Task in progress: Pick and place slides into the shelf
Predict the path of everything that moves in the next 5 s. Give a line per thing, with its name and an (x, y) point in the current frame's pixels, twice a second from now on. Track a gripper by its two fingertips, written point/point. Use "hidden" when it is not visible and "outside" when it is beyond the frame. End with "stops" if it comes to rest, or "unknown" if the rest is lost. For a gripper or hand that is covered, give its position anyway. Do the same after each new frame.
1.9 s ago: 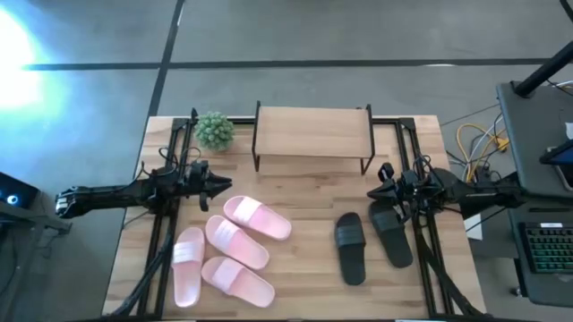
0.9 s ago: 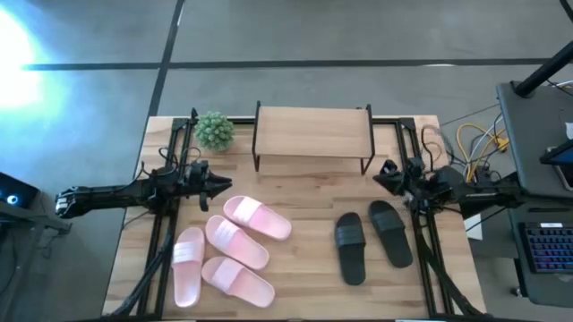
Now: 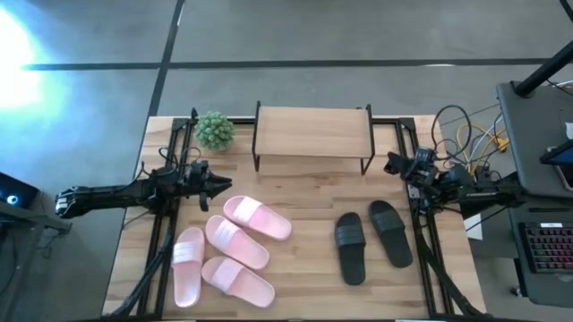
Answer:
black slide: (350, 249) (350, 249) (350, 249) (350, 249) (350, 249) (350, 249) (346, 242) (342, 234) (317, 208) (287, 151) (278, 131)
robot's right gripper: (387, 154)/(387, 154) (350, 164)/(350, 163) (345, 194)/(349, 188) (361, 234)/(366, 224) (358, 247)/(360, 236) (354, 240)/(356, 230) (353, 225)/(354, 215) (349, 214)/(349, 214) (323, 189)/(323, 189) (289, 127)/(289, 126) (282, 112)/(282, 111)

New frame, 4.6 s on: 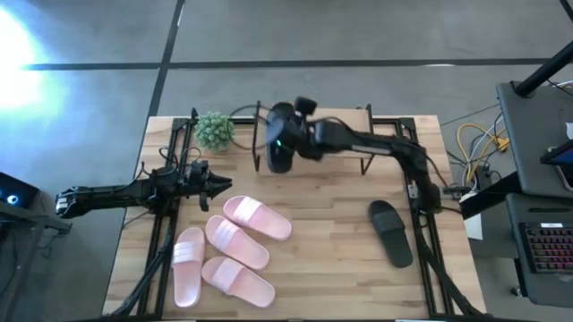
black slide: (281, 138) (277, 130) stops
robot's right gripper: (286, 118)/(286, 118) (282, 109)/(282, 108) (278, 109)/(278, 108) (278, 116)/(281, 106) (314, 148)/(316, 135) (358, 210)/(358, 197) (393, 233)/(395, 221) (392, 227)/(395, 217) (390, 231)/(393, 220) (386, 239)/(388, 225) (386, 225)/(390, 210)

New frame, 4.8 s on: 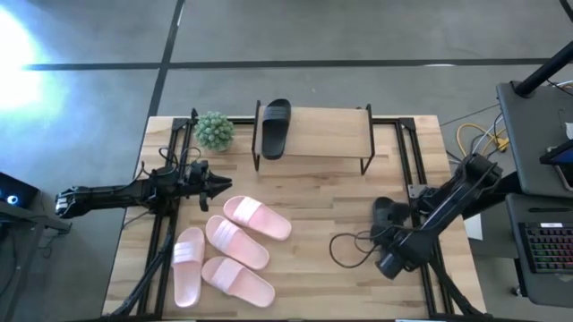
black slide: (389, 231) (384, 228) (385, 227) (355, 217) (335, 190) (316, 160) (298, 130) stops
robot's left gripper: (231, 182)/(232, 185) (231, 182)/(232, 185) (231, 182)/(232, 185) (231, 182)/(232, 185) (231, 182)/(232, 185) (231, 182)/(232, 185) (231, 182)/(232, 185) (232, 182)/(232, 185) (231, 180)/(232, 183) (223, 165)/(223, 169) (178, 133)/(176, 135)
robot's right gripper: (387, 233)/(390, 217) (387, 217)/(393, 205) (388, 211)/(389, 210) (352, 204)/(353, 204) (318, 131)/(318, 131) (300, 106)/(300, 106) (296, 116)/(296, 115) (295, 119)/(298, 110) (296, 126)/(300, 115) (305, 141)/(310, 130) (312, 146)/(316, 135)

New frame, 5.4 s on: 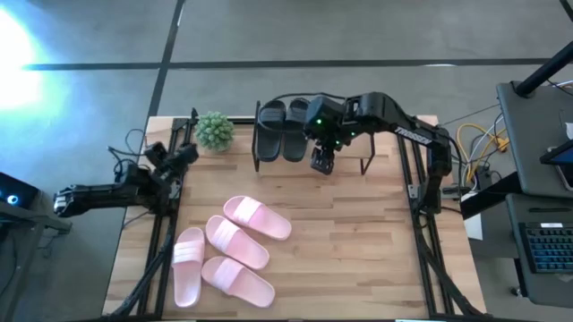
pink slide: (257, 217) (257, 217) (257, 217) (257, 217) (257, 217) (256, 217) (255, 217) (272, 206) (301, 189) (331, 172) (348, 145)
robot's left gripper: (202, 149)/(200, 151) (226, 175)/(227, 178) (229, 215)/(229, 218) (229, 248)/(229, 252) (214, 244)/(215, 248) (208, 243)/(210, 247) (206, 240)/(208, 244) (206, 238)/(207, 242) stops
robot's right gripper: (313, 158)/(317, 147) (319, 175)/(324, 164) (300, 194)/(306, 186) (278, 210)/(284, 204) (266, 216)/(274, 216) (240, 222)/(248, 223) (246, 205)/(255, 206) (248, 197)/(252, 198) (273, 202)/(273, 202) (327, 173)/(327, 173) (358, 130)/(358, 130)

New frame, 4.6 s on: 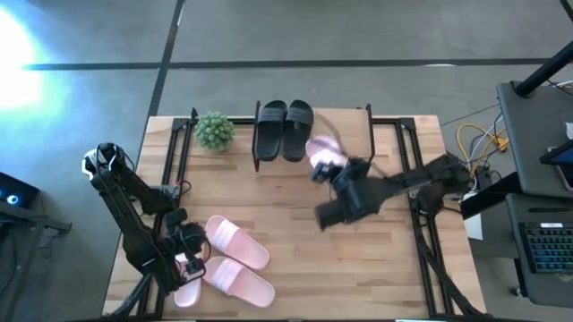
black slide: (297, 131) (297, 131) (294, 130) (288, 129) stops
pink slide: (337, 169) (351, 140) (352, 131) (344, 128) (341, 130) stops
wooden shelf with black legs: (313, 135) (313, 135) (310, 134) (304, 133) stops
robot's left gripper: (205, 234)/(207, 238) (205, 234)/(206, 238) (204, 235)/(205, 239) (204, 235)/(205, 239) (204, 234)/(206, 238) (205, 234)/(206, 238) (205, 233)/(206, 238) (205, 232)/(207, 236) (209, 229)/(211, 233) (211, 239)/(212, 242) (211, 250)/(211, 253)
robot's right gripper: (333, 161)/(333, 161) (352, 128)/(352, 128) (352, 119)/(352, 119) (347, 117)/(347, 118) (342, 118)/(342, 118) (342, 118)/(342, 118) (339, 122)/(346, 126) (346, 128)/(354, 131) (329, 146)/(337, 144) (320, 190)/(327, 187) (270, 237)/(278, 235)

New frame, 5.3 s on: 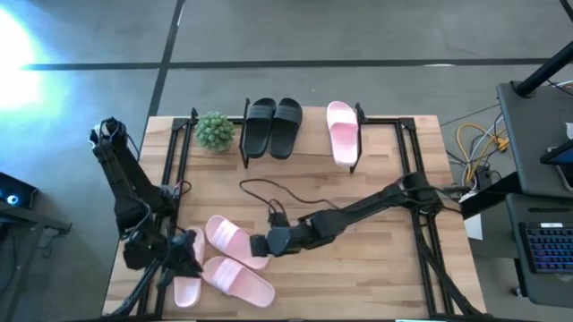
pink slide: (236, 242) (236, 242) (236, 242) (237, 243) (238, 243) (238, 242) (241, 233) (265, 217) (294, 184) (309, 146) (317, 126)
robot's left gripper: (201, 273)/(200, 277) (201, 277)/(199, 281) (201, 276)/(199, 280) (201, 275)/(200, 279) (201, 274)/(200, 278) (201, 274)/(200, 278) (201, 273)/(200, 277) (203, 271)/(201, 275) (209, 260)/(208, 264) (212, 251)/(212, 255) (216, 217)/(217, 221)
robot's right gripper: (252, 249)/(259, 248) (236, 246)/(242, 247) (221, 242)/(227, 242) (229, 243)/(236, 242) (232, 236)/(239, 235) (230, 231)/(236, 232) (233, 224)/(234, 224) (242, 213)/(242, 213) (286, 181)/(287, 181) (305, 138)/(305, 138) (319, 107)/(319, 107)

